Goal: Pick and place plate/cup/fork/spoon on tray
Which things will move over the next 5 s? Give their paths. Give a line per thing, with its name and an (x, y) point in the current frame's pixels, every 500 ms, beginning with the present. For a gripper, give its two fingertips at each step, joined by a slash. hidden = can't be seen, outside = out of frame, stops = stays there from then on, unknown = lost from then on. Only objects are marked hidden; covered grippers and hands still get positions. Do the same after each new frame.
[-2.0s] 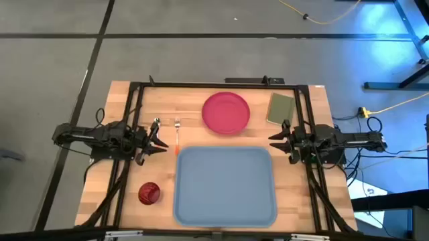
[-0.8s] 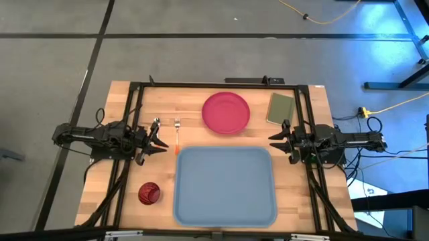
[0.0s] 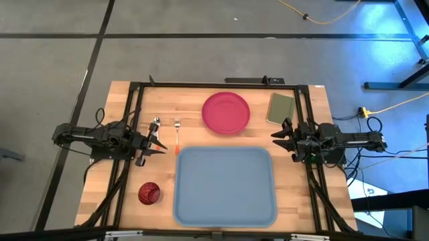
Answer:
pink plate: (226, 113) (226, 113) (226, 113) (226, 113) (226, 113) (226, 113) (226, 113) (226, 113) (225, 117) (223, 122) (222, 126)
robot's left gripper: (167, 150)/(166, 153) (164, 143)/(163, 146) (160, 122)/(160, 126) (169, 118)/(170, 121) (189, 115)/(190, 119) (190, 112)/(191, 115) stops
robot's right gripper: (273, 140)/(271, 135) (273, 141)/(271, 135) (279, 131)/(278, 125) (268, 124)/(268, 119) (257, 105)/(261, 101) (252, 102)/(255, 100) (244, 101)/(248, 99) (248, 109)/(251, 107) (245, 115)/(249, 113) (242, 117)/(244, 115) (237, 114)/(237, 113)

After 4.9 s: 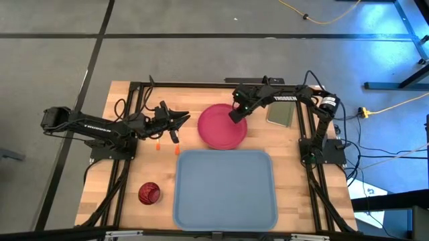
pink plate: (223, 127) (223, 126) (231, 135) (229, 160) (228, 184) (227, 189) (226, 189) stops
robot's right gripper: (238, 114)/(238, 114) (234, 103)/(235, 103) (243, 116)/(243, 116) (241, 149)/(241, 149) (231, 162)/(232, 161) stops

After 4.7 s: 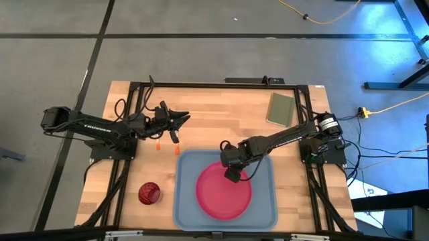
robot's right gripper: (233, 167)/(234, 163) (228, 156)/(230, 152) (239, 124)/(240, 119) (267, 124)/(271, 121) (244, 154)/(245, 149) (246, 159)/(245, 155) (256, 178)/(253, 174) (249, 159)/(247, 155) (256, 152)/(255, 148) (263, 150)/(262, 146) (265, 147)/(264, 143)

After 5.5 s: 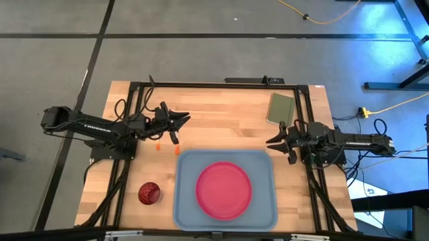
orange-handled fork: (177, 136) (177, 136) (177, 136) (177, 136) (177, 136) (177, 136) (177, 136) (177, 136) (177, 136) (179, 137) (183, 144)
robot's left gripper: (190, 113)/(191, 116) (190, 115)/(191, 118) (191, 118)/(192, 120) (181, 109)/(183, 110) (178, 115)/(180, 116) (177, 128)/(180, 129) (177, 132)/(180, 133) (177, 135)/(180, 136) (178, 136)/(180, 136) (178, 134)/(178, 134) (182, 138)/(182, 139)

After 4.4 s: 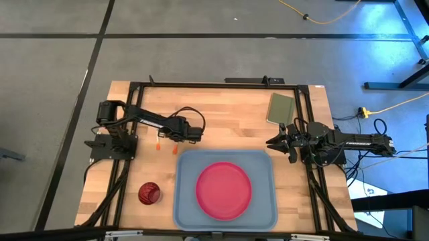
orange-handled fork: (178, 136) (182, 143) (186, 150) (189, 170) (194, 175) stops
robot's left gripper: (178, 135)/(178, 135) (180, 137)/(180, 137) (189, 148)/(189, 148) (188, 170)/(188, 170) (192, 176)/(192, 176) (192, 175)/(193, 175) (193, 172)/(194, 172) (194, 172)/(195, 172) (196, 173)/(197, 173) (195, 173)/(197, 173) (192, 170)/(195, 170)

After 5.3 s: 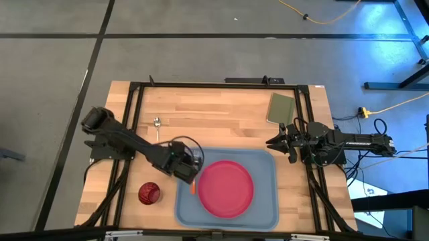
orange-handled spoon: (158, 133) (158, 133) (158, 133) (158, 133) (158, 133) (158, 133) (158, 133) (161, 133) (169, 133) (177, 142) (187, 159)
robot's left gripper: (188, 161)/(191, 161) (166, 139)/(170, 138) (158, 137)/(162, 136) (154, 133)/(157, 132) (156, 132)/(159, 132) (156, 135)/(159, 134) (158, 134)/(159, 134) (164, 134)/(164, 134) (174, 136)/(174, 136) (185, 149)/(185, 149) (190, 163)/(190, 163)

